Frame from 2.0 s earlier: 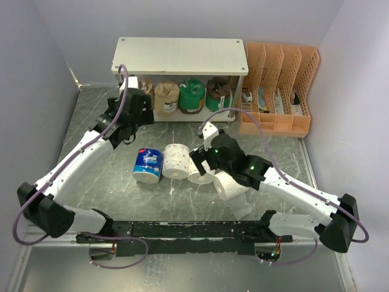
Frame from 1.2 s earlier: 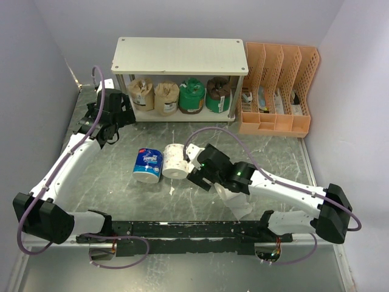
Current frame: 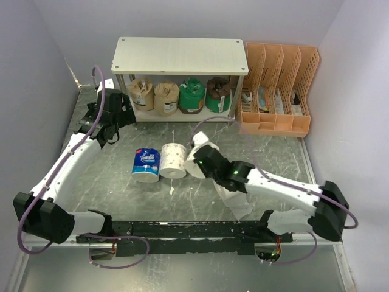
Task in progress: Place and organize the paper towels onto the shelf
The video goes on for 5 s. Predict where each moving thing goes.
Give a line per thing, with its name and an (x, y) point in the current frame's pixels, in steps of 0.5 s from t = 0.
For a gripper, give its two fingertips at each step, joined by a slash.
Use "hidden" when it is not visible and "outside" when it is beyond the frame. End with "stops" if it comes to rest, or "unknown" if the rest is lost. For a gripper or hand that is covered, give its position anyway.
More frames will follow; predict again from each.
dotted white paper roll: (201, 161) (200, 121) (208, 93) (226, 60) (241, 40) (235, 40) (233, 36) stops
robot's left gripper: (108, 121)/(129, 116) (108, 122)/(130, 117) (107, 122)/(128, 117) (105, 123)/(126, 118) (106, 125)/(127, 120) (106, 125)/(127, 120) (106, 125)/(128, 120) (112, 125)/(134, 121) (116, 124)/(137, 121) stops
robot's right gripper: (203, 162)/(205, 160) (207, 127)/(210, 128) (217, 102)/(218, 104) (257, 41)/(256, 45) (245, 44)/(244, 48) (241, 45)/(240, 50) (248, 32)/(244, 47) (247, 113)/(255, 129) (231, 150)/(249, 162) (235, 168)/(255, 179) (234, 170)/(252, 181)

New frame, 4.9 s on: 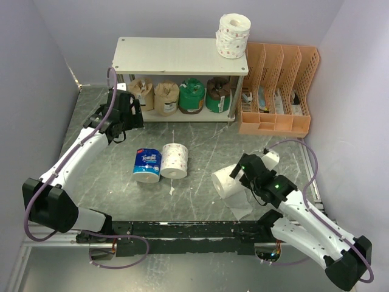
plain white paper roll with loose sheet: (229, 181) (230, 182) (225, 181) (223, 179) (224, 182) (224, 182) (224, 182) (216, 182) (212, 178) (217, 135) (210, 97)
robot's right gripper: (234, 171)/(253, 182) (231, 166)/(248, 175) (230, 170)/(237, 174) (228, 168)/(234, 171) (221, 139)/(236, 141) (226, 168)/(243, 171) (225, 169)/(242, 175) (216, 173)/(225, 176) (216, 168)/(220, 168) (218, 123)/(224, 122) (207, 84)/(214, 80)

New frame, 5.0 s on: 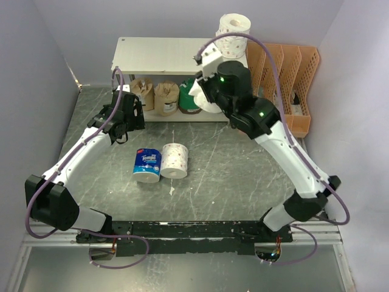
plain white paper roll with loose sheet: (210, 94) (211, 58) (206, 44) stops
dotted white paper roll: (174, 161) (174, 161) (174, 161) (174, 161) (174, 161) (174, 161) (174, 161) (174, 161) (177, 160) (185, 149) (183, 105)
robot's left gripper: (120, 125)/(140, 123) (113, 125)/(135, 123) (106, 126)/(128, 123) (107, 126)/(128, 123) (114, 120)/(135, 118) (177, 140)/(192, 155) (170, 156)/(179, 175) (169, 154)/(178, 172) (176, 163)/(177, 164) (191, 153)/(191, 154) (175, 119)/(176, 119)
robot's right gripper: (206, 82)/(213, 78) (194, 57)/(200, 52) (192, 40)/(198, 36) (181, 44)/(200, 31) (184, 94)/(211, 79) (207, 143)/(230, 139) (224, 135)/(248, 137) (229, 137)/(253, 139) (230, 138)/(254, 140) (234, 138)/(258, 141) (243, 138)/(267, 143)

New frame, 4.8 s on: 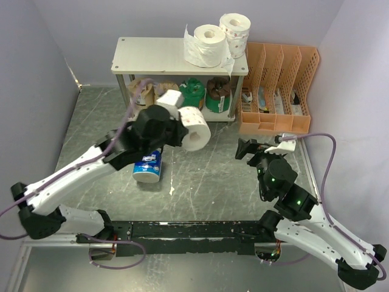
dotted white paper roll: (193, 128) (163, 56) (140, 35) (130, 32) (128, 35) (125, 38) stops
robot's left gripper: (186, 130)/(187, 130) (157, 61)/(157, 60) (139, 36)/(139, 34) (125, 38)/(125, 37) (124, 41)/(123, 36) (121, 46)/(119, 21) (155, 130)/(174, 139) (145, 146)/(154, 165) (148, 166)/(150, 186) (148, 164)/(151, 180) (151, 166)/(151, 166)

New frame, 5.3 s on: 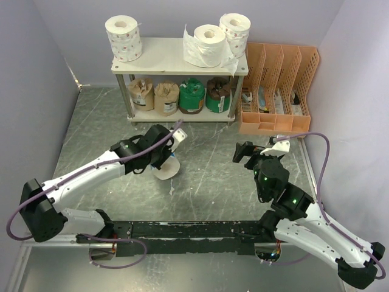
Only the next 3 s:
blue-wrapped Tempo paper roll: (163, 163) (183, 132) (197, 79) (163, 56) (160, 49) (160, 46) (159, 44)
robot's left gripper: (162, 158)/(162, 158) (174, 127)/(174, 127) (182, 76)/(182, 76) (151, 59)/(151, 59) (156, 48)/(156, 48) (154, 46)/(154, 36) (154, 64)/(155, 41)

